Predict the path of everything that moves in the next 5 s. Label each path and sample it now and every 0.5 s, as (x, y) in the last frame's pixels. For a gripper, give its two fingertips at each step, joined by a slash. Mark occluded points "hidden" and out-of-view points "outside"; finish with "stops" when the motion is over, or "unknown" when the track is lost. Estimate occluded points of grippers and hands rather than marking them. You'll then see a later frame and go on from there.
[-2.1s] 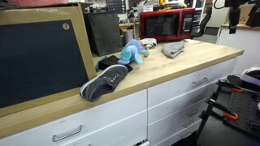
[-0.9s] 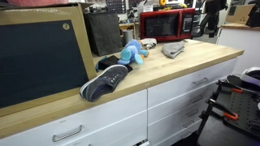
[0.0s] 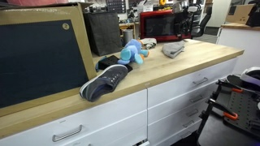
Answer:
grey cloth: (173, 49) (173, 49) (173, 49) (173, 49) (173, 49) (174, 49) (174, 49) (174, 48) (174, 47) (174, 45) (174, 43)
gripper: (186, 36)/(181, 40) (185, 35)/(179, 38) (182, 38)/(176, 40) (182, 38)/(176, 39) (181, 41)/(175, 43) (181, 43)/(178, 44) (182, 42)/(182, 42) (179, 39)/(179, 39) (179, 32)/(179, 32) (179, 29)/(179, 29) (173, 26)/(172, 26)

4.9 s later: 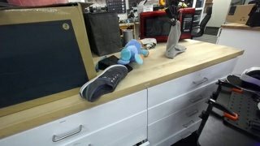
grey cloth: (174, 43) (169, 44) (165, 48) (163, 47) (161, 52) (161, 52) (161, 52) (161, 52) (162, 52) (163, 52) (165, 51)
gripper: (174, 26)/(174, 26) (164, 27)/(163, 27) (155, 34)/(155, 34) (149, 35)/(149, 35) (148, 33)/(145, 32) (158, 30)/(149, 26) (175, 36)/(165, 35) (179, 41)/(170, 41) (181, 47)/(172, 47) (178, 50)/(174, 51) (179, 46)/(179, 46)

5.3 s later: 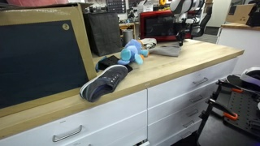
grey cloth: (167, 51) (169, 50) (170, 48) (171, 48) (171, 46) (171, 44) (172, 43) (172, 42) stops
gripper: (181, 46)/(181, 46) (182, 44)/(182, 44) (180, 43)/(180, 43) (181, 42)/(181, 43) (181, 39)/(181, 39) (183, 32)/(183, 32) (185, 31)/(185, 31) (185, 30)/(185, 30) (185, 29)/(185, 29) (191, 30)/(191, 30) (189, 26)/(190, 26)

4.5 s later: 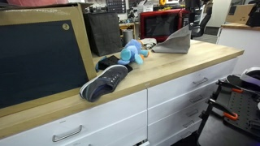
grey cloth: (175, 42) (174, 41) (173, 49) (172, 54) stops
gripper: (191, 30)/(191, 30) (189, 26)/(189, 26) (188, 23)/(189, 22) (196, 21)/(202, 16) (190, 27)/(190, 23) (188, 28)/(187, 25) (186, 29)/(186, 28) (186, 38)/(190, 39) (180, 44)/(184, 48) (179, 55)/(180, 59) (178, 60)/(178, 62)

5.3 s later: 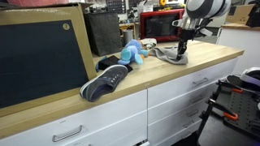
grey cloth: (172, 55) (174, 57) (177, 59) stops
gripper: (178, 59)/(178, 59) (192, 60)/(193, 60) (196, 50)/(201, 51) (187, 41)/(195, 42) (177, 43)/(181, 45) (176, 43)/(179, 45) (168, 43)/(167, 47) (161, 47)/(158, 50) (160, 50)/(153, 53) (159, 52)/(151, 55) (162, 51)/(154, 54)

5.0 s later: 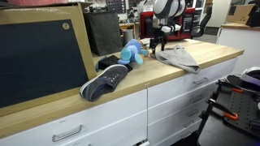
grey cloth: (177, 59) (177, 59) (177, 59) (177, 59) (177, 59) (177, 59) (177, 59) (178, 58) (178, 56) (181, 54) (184, 54)
gripper: (162, 51)/(154, 54) (161, 50)/(153, 52) (163, 49)/(154, 52) (163, 53)/(155, 55) (163, 53)/(155, 56) (163, 53)/(157, 56) (160, 55)/(159, 55) (161, 51)/(161, 51) (171, 40)/(171, 40) (183, 35)/(183, 35) (198, 35)/(198, 35)

